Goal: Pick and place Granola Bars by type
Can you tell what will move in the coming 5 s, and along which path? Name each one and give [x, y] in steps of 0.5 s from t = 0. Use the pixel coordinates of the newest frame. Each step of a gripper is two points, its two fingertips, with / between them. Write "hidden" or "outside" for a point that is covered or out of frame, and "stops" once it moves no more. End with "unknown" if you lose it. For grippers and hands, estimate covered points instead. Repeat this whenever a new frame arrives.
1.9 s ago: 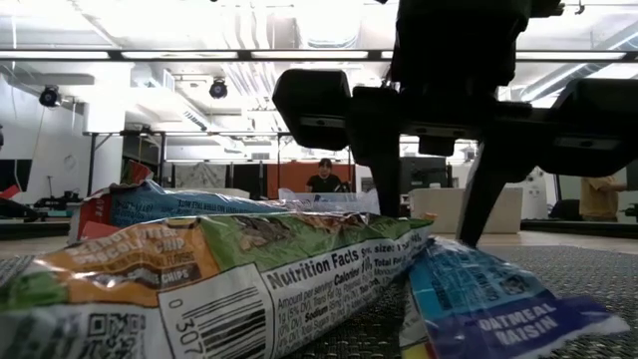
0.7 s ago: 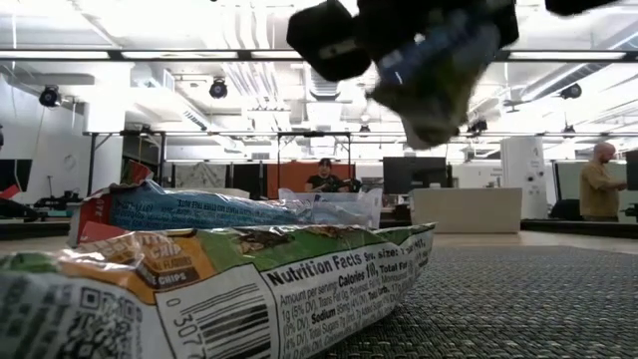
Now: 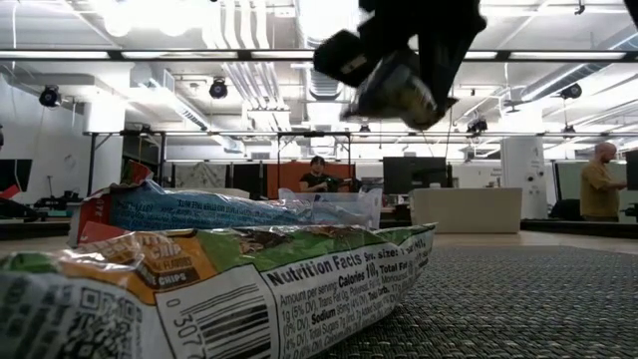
blue oatmeal raisin granola bar: [397, 92] [373, 77] [362, 69] [369, 71] [364, 74] [351, 70] [346, 91] [341, 115] [336, 137] [335, 166] [334, 195]
robot's right gripper: [432, 116]/[422, 120] [406, 109]/[400, 113] [384, 80]/[381, 83] [392, 79]/[391, 82] [388, 86]/[388, 88] [363, 77]/[364, 79] [362, 103]/[363, 104] [356, 121]/[357, 122] [344, 144]/[345, 144] [337, 157]/[338, 158] [339, 170]/[341, 173]

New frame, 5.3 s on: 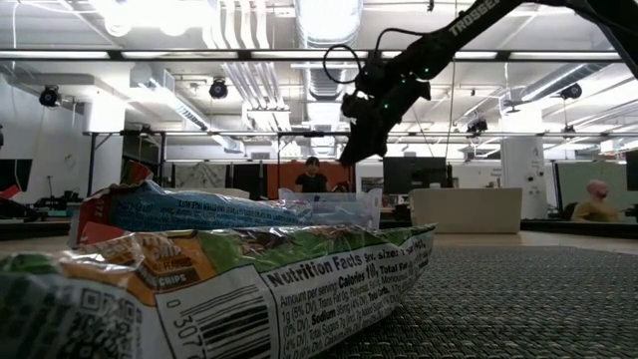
robot's right gripper: [339, 162]/[341, 165] [335, 128]/[336, 128] [333, 73]/[333, 73] [338, 33]/[338, 33] outside outside outside outside stops

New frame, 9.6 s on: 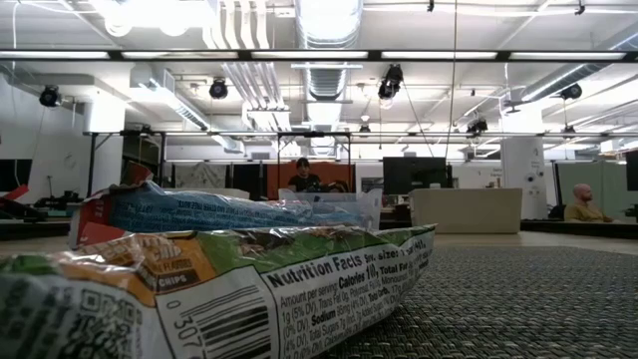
robot's right gripper: outside outside outside outside outside outside/[393, 10] [502, 137]/[399, 179] [456, 254]/[380, 249] [450, 252]/[369, 243] [436, 254]/[358, 236] [410, 251]/[344, 225]

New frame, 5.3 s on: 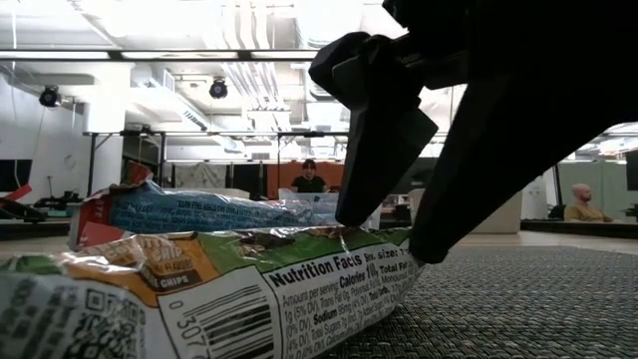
green and orange peanut butter chip granola bar: [213, 293] [213, 293] [213, 293] [213, 293] [213, 293] [213, 293] [208, 293] [206, 296] [211, 256] [228, 87] [308, 32]
light blue and red granola bar: [194, 216] [194, 216] [194, 216] [194, 216] [194, 216] [191, 216] [181, 215] stops
robot's right gripper: [415, 253]/[350, 227] [423, 267]/[351, 237] [442, 298]/[367, 260] [425, 296]/[351, 257] [401, 283]/[329, 244] [414, 338]/[335, 286] [414, 349]/[339, 298] [396, 326]/[359, 303] [390, 294]/[362, 278] [396, 136]/[375, 137] [375, 53]/[370, 58]

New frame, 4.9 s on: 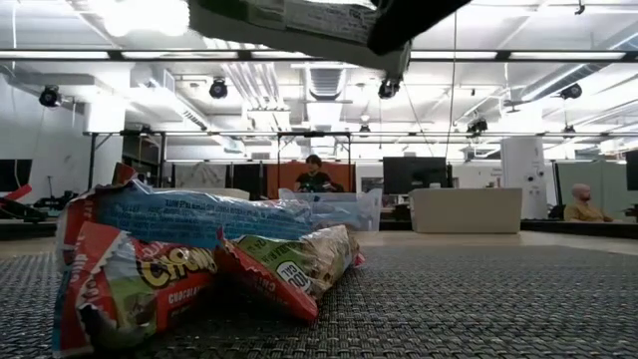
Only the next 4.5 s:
green and orange peanut butter chip granola bar: [297, 28] [350, 50] [449, 99] [520, 187] [538, 230] stops
robot's right gripper: [372, 54]/[365, 59] [388, 57]/[387, 58] [425, 70]/[425, 69] [442, 75]/[443, 75] [460, 88]/[462, 90] [496, 118]/[507, 122] [529, 169]/[536, 171] [534, 202]/[538, 202] [539, 217]/[544, 216] [547, 232]/[552, 232]

